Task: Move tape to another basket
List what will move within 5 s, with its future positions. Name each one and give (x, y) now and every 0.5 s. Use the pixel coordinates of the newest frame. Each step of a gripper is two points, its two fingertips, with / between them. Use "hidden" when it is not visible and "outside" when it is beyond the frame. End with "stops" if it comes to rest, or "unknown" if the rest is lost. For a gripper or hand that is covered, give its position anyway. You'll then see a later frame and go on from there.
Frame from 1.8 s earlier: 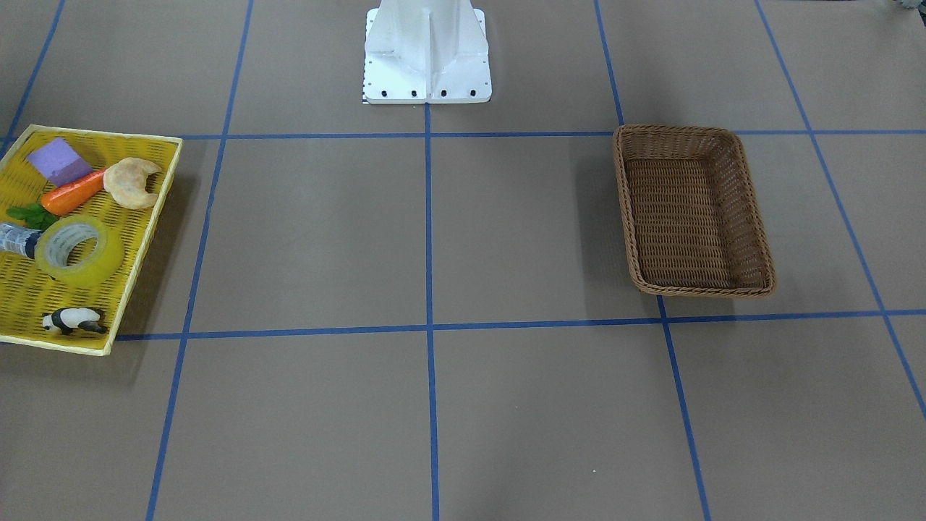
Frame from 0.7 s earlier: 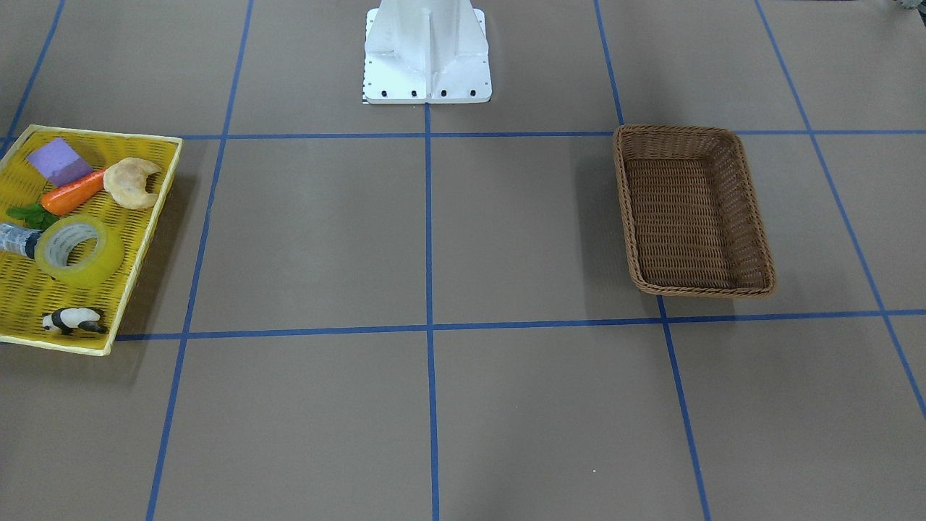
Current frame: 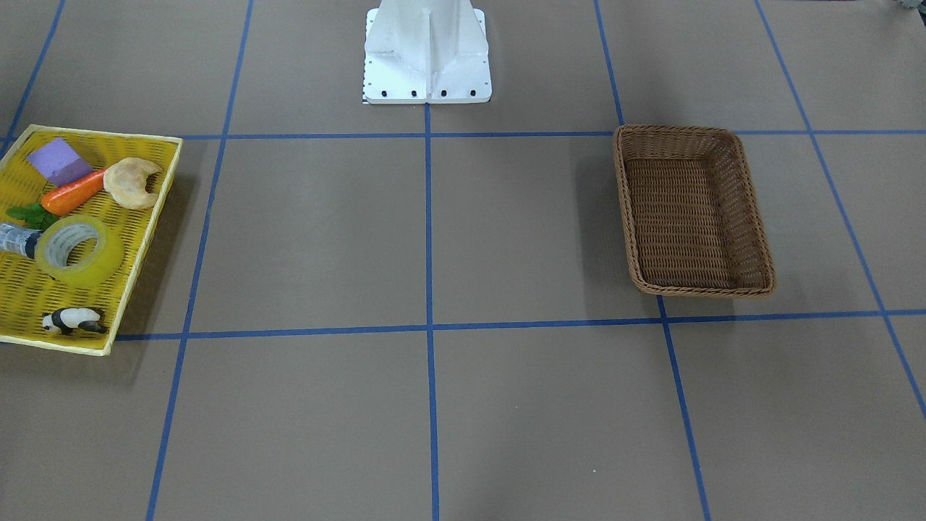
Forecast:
robot's right gripper: outside outside outside outside outside outside (43, 236)/outside (67, 248)/(18, 282) (78, 248)/(31, 280) (81, 246)/(41, 274) (71, 256)/(60, 264)

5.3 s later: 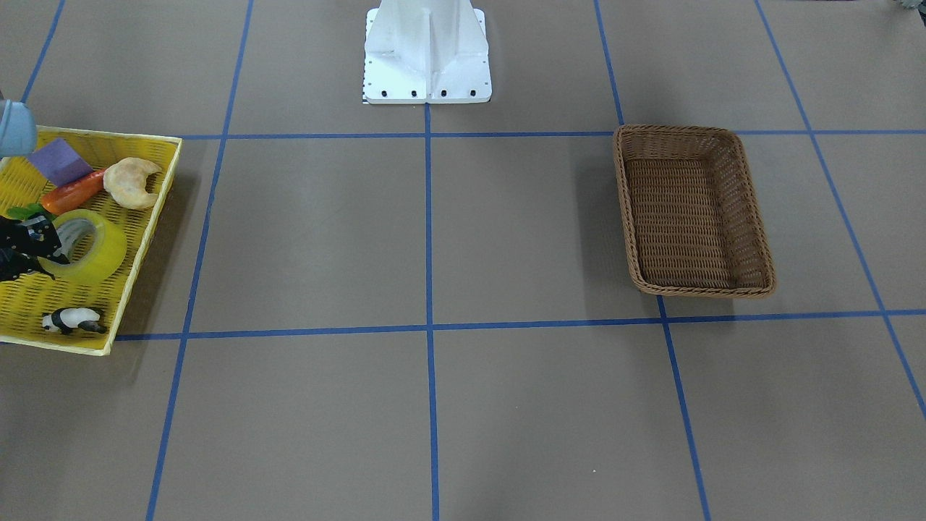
yellow tape roll: (84, 247) (100, 247) (133, 252) (183, 259) (269, 242) (328, 209) (371, 166) (414, 123) (429, 90) (433, 61) (435, 42)
robot's left gripper: outside outside outside outside outside/(891, 251) (782, 243)/(770, 235) (632, 208)/(617, 198) (541, 167)/(521, 149) (501, 127)/(493, 103) (490, 94)/(486, 66) (475, 59)/(471, 28)
robot's right gripper: (71, 254)/(61, 261) (75, 249)/(65, 258) (108, 263)/(96, 271) (160, 272)/(148, 278) (251, 262)/(242, 268) (322, 216)/(315, 223) (377, 170)/(372, 178) (408, 139)/(403, 148) (424, 104)/(419, 114) (427, 71)/(423, 83) (426, 65)/(422, 77)

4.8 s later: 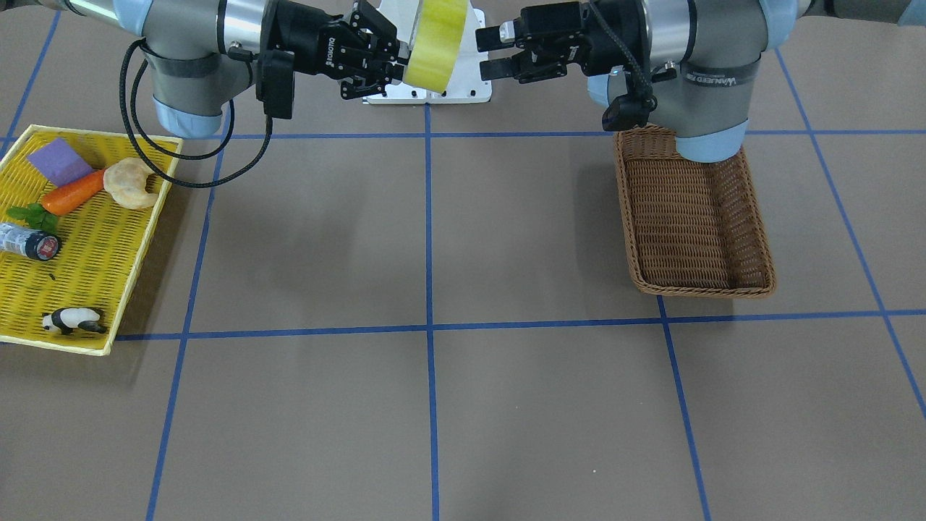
yellow tape roll: (435, 42) (435, 42) (435, 42) (436, 42) (439, 37) (442, 35) (471, 70) (500, 105) (540, 142) (664, 195) (731, 218)
robot's left gripper: (480, 71)/(476, 41) (459, 46)/(456, 16) (448, 38)/(446, 8) (442, 32)/(438, 7) (436, 30)/(433, 15) (433, 26)/(432, 19) (434, 24)/(433, 17) (451, 46)/(450, 38) (531, 146)/(528, 139) (657, 203)/(650, 199) (719, 218)/(709, 216)
robot's right gripper: (426, 65)/(422, 78) (426, 65)/(423, 77) (426, 66)/(423, 78) (428, 64)/(424, 76) (429, 62)/(425, 74) (429, 48)/(421, 78) (414, 44)/(401, 94) (327, 113)/(307, 157) (173, 224)/(137, 256) (37, 295)/outside outside

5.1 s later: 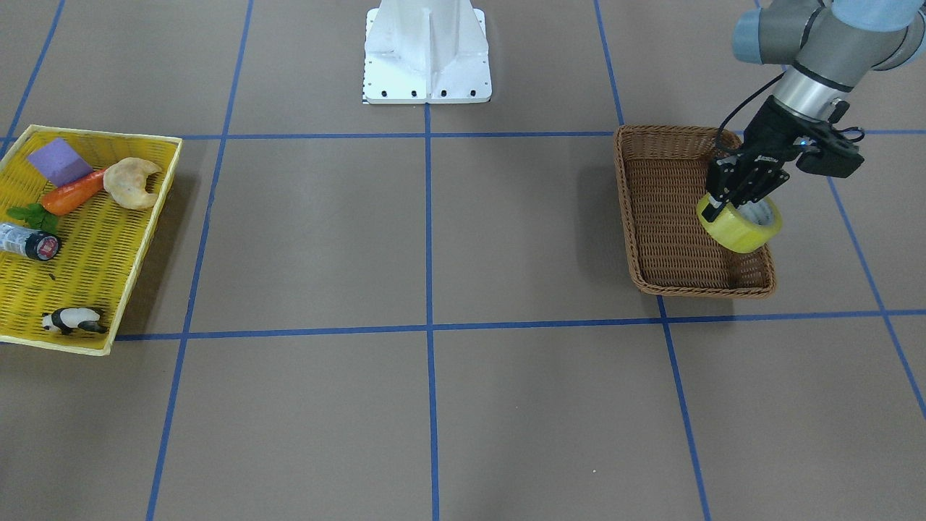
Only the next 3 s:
yellow tape roll: (739, 220) (710, 220) (689, 220) stops
robot's left gripper: (718, 220)/(708, 219) (699, 218)/(688, 218) (696, 208)/(666, 210) (761, 191)/(708, 192) outside/(879, 158) outside outside

